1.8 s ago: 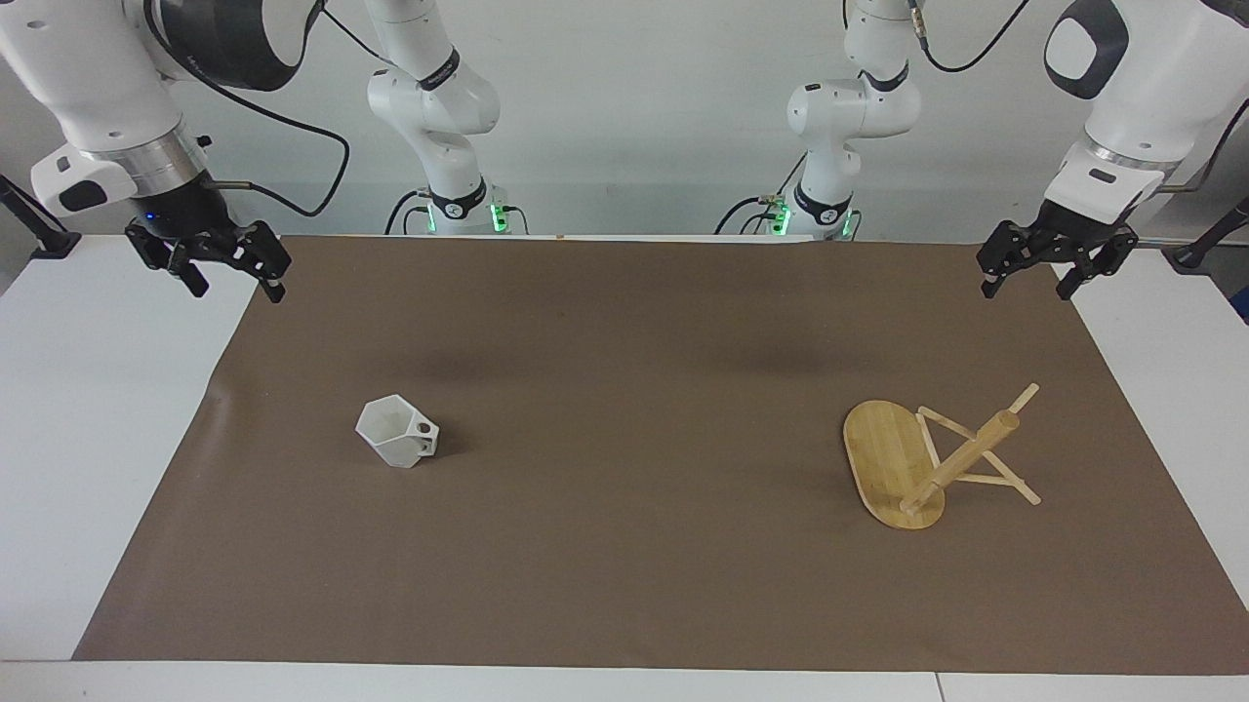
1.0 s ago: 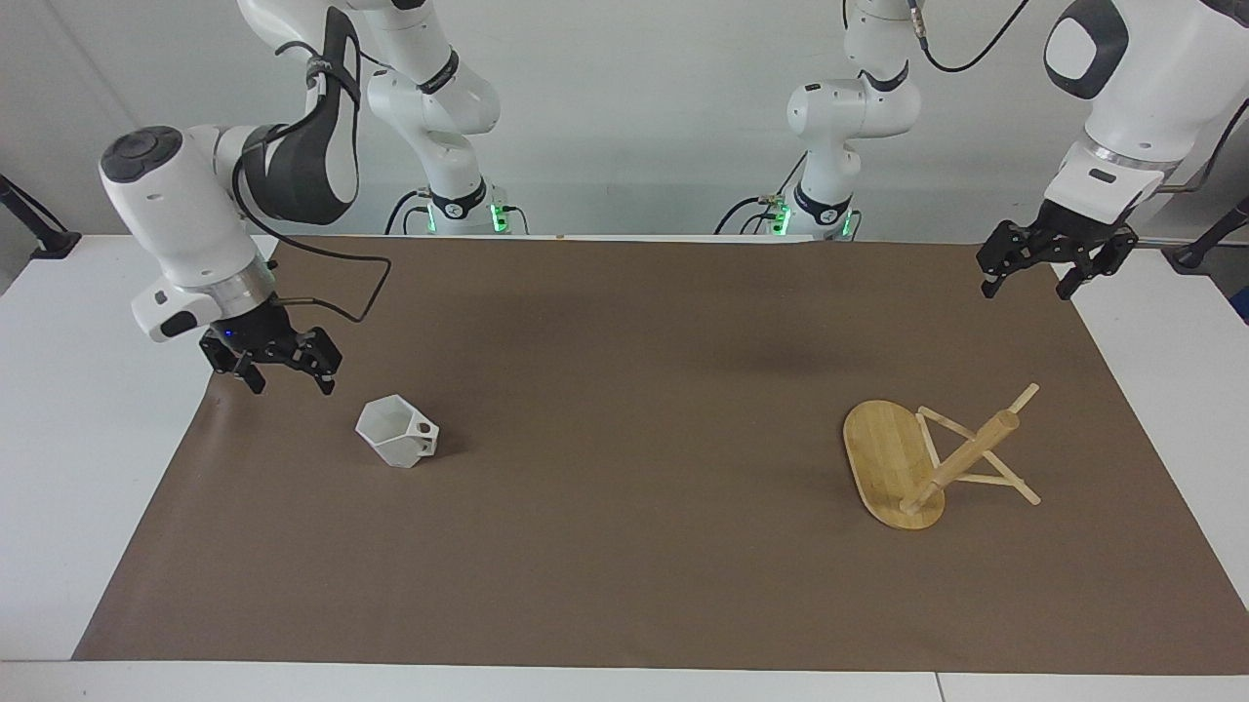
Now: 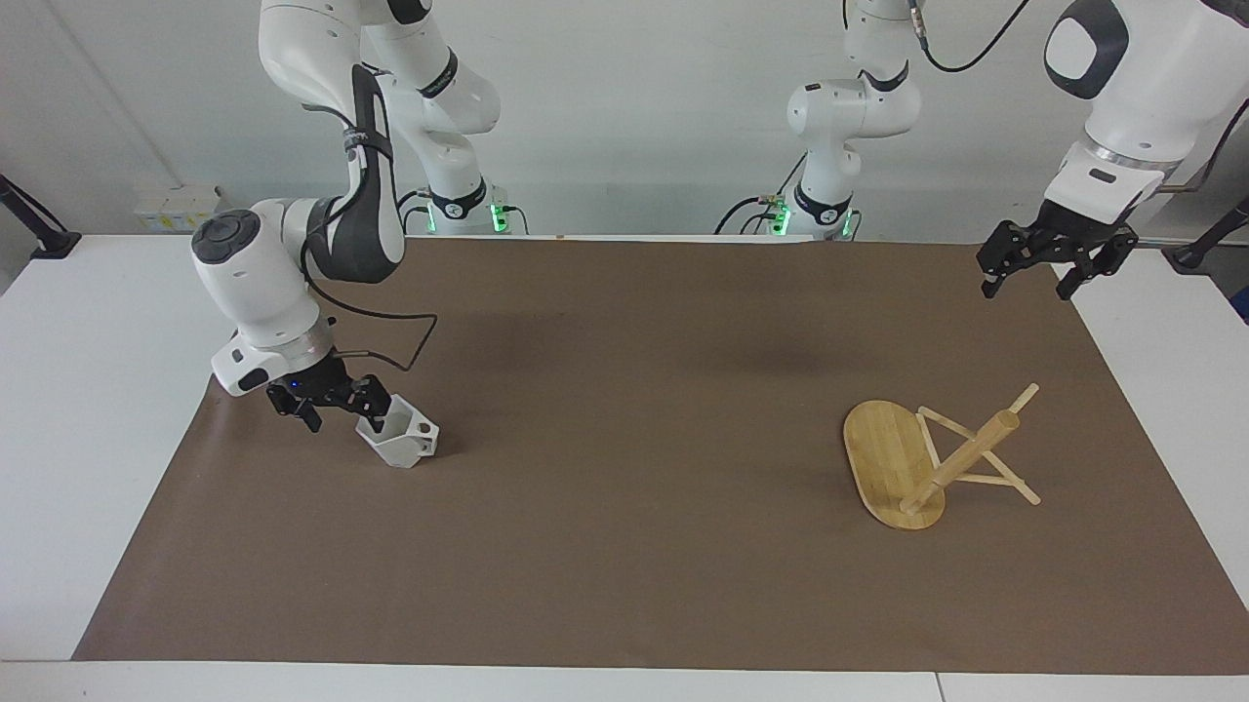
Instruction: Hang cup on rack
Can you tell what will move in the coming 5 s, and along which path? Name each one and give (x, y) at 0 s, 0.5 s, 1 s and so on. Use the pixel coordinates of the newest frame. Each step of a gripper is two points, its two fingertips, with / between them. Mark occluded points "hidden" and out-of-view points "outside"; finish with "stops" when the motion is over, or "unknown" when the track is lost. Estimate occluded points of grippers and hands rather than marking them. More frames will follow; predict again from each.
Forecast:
white hexagonal cup: (398, 431) (398, 431) (394, 431) (395, 433) (406, 426) (491, 394) (593, 352) (671, 307) (730, 287) (748, 278) (751, 271)
robot's left gripper: (992, 292)/(1063, 293) (992, 292)/(1063, 293) (992, 292)/(1063, 293) (992, 292)/(1063, 293) (992, 292)/(1063, 293) (992, 292)/(1063, 293) (992, 292)/(1063, 293) (992, 292)/(1063, 293) (989, 292)/(1060, 293) (952, 288)/(1024, 299) (896, 269)/(956, 310)
robot's right gripper: (320, 428)/(379, 429) (332, 430)/(383, 431) (353, 435)/(368, 435) (359, 435)/(362, 435) (368, 430)/(370, 430) (449, 403)/(451, 402) (561, 366)/(563, 365) (639, 325)/(640, 324) (700, 305)/(701, 303) (712, 299)/(714, 297) (717, 293)/(718, 292)

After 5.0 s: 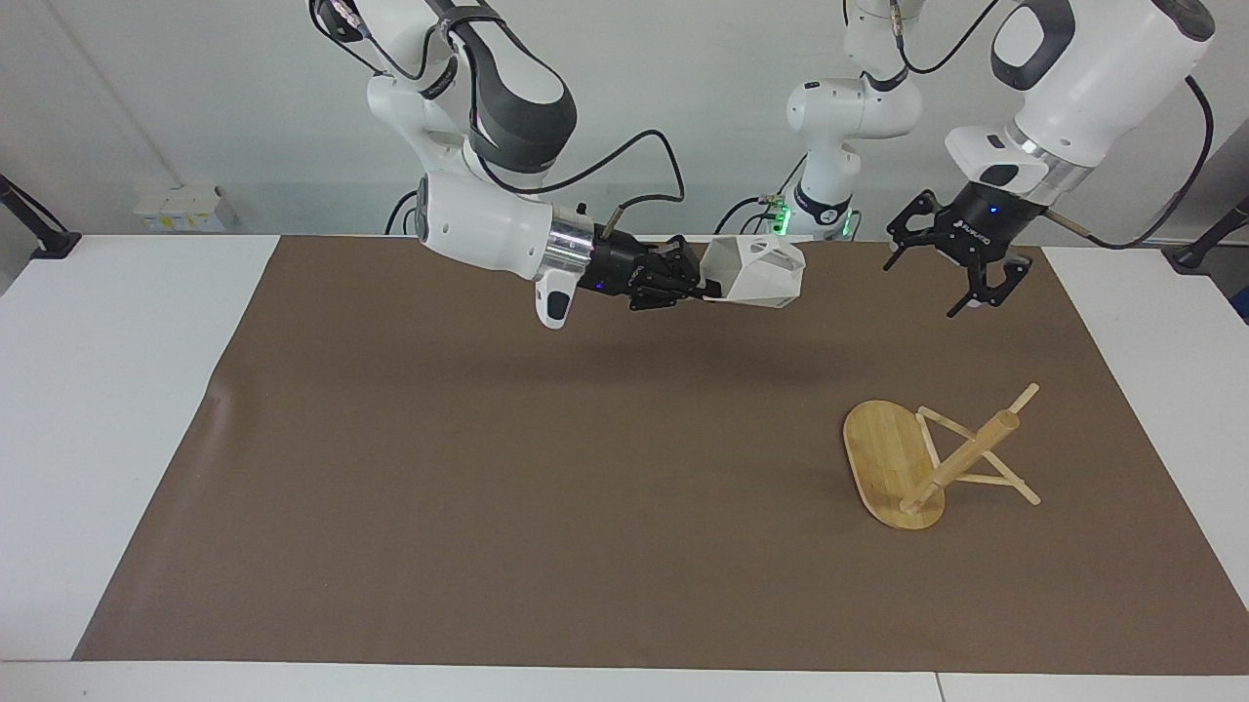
robot's left gripper: (892, 269)/(951, 310) (821, 268)/(868, 314) (785, 245)/(823, 295) (765, 240)/(800, 290) (767, 259)/(808, 307) (754, 262)/(792, 309) (756, 266)/(790, 310) (768, 280)/(793, 312) stops

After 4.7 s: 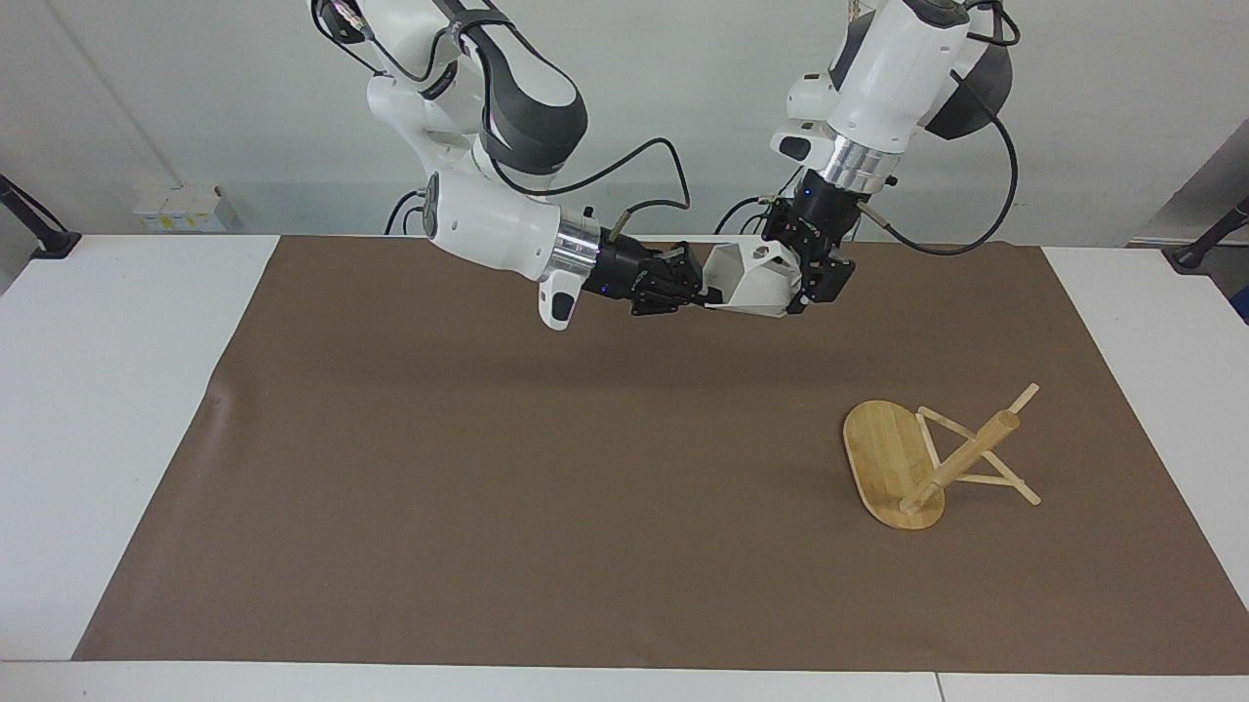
white hexagonal cup: (751, 277) (751, 277) (751, 279) (772, 295) (815, 320) (857, 345) (869, 375) (874, 400) (898, 415) (912, 426) (920, 435)
robot's left gripper: (768, 280)/(793, 312) (768, 281)/(794, 312) (768, 283)/(793, 314) (780, 289)/(814, 320) (811, 301)/(855, 326) (843, 321)/(891, 337) (843, 348)/(891, 360) (841, 374)/(890, 383) (863, 389)/(911, 395) (868, 402)/(914, 406) (873, 412)/(915, 412)
robot's right gripper: (718, 301)/(720, 299) (718, 301)/(721, 298) (705, 308)/(737, 279) (661, 340)/(703, 306) (524, 406)/(583, 382) (401, 380)/(466, 372) (301, 323)/(367, 327) (235, 295)/(300, 307) (215, 291)/(279, 304) (213, 290)/(279, 301) (221, 289)/(289, 299)

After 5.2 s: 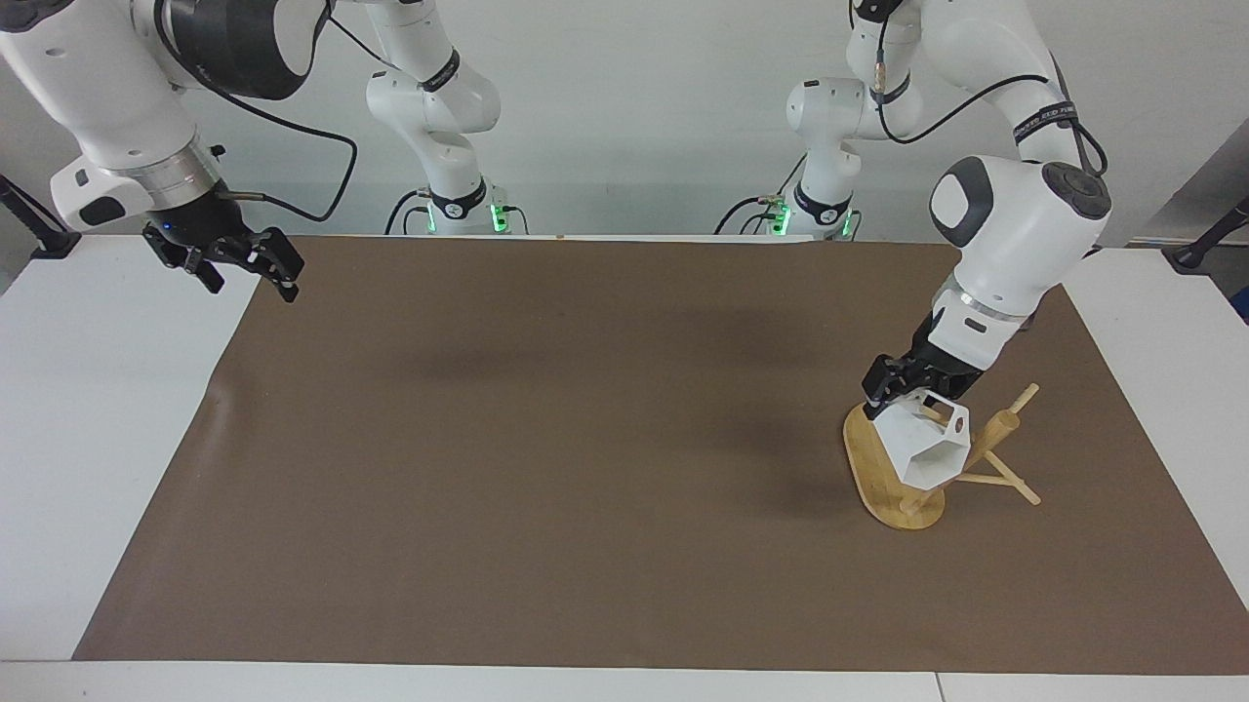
robot's left gripper: (873, 415)/(913, 414) (880, 418)/(918, 415) (880, 419)/(917, 414) (896, 416)/(936, 409) (913, 399)/(963, 393) (944, 367)/(1004, 370) (948, 328)/(1014, 334) (955, 300)/(1023, 305) (977, 271)/(1048, 276) (990, 269)/(1059, 267) (993, 269)/(1061, 265)

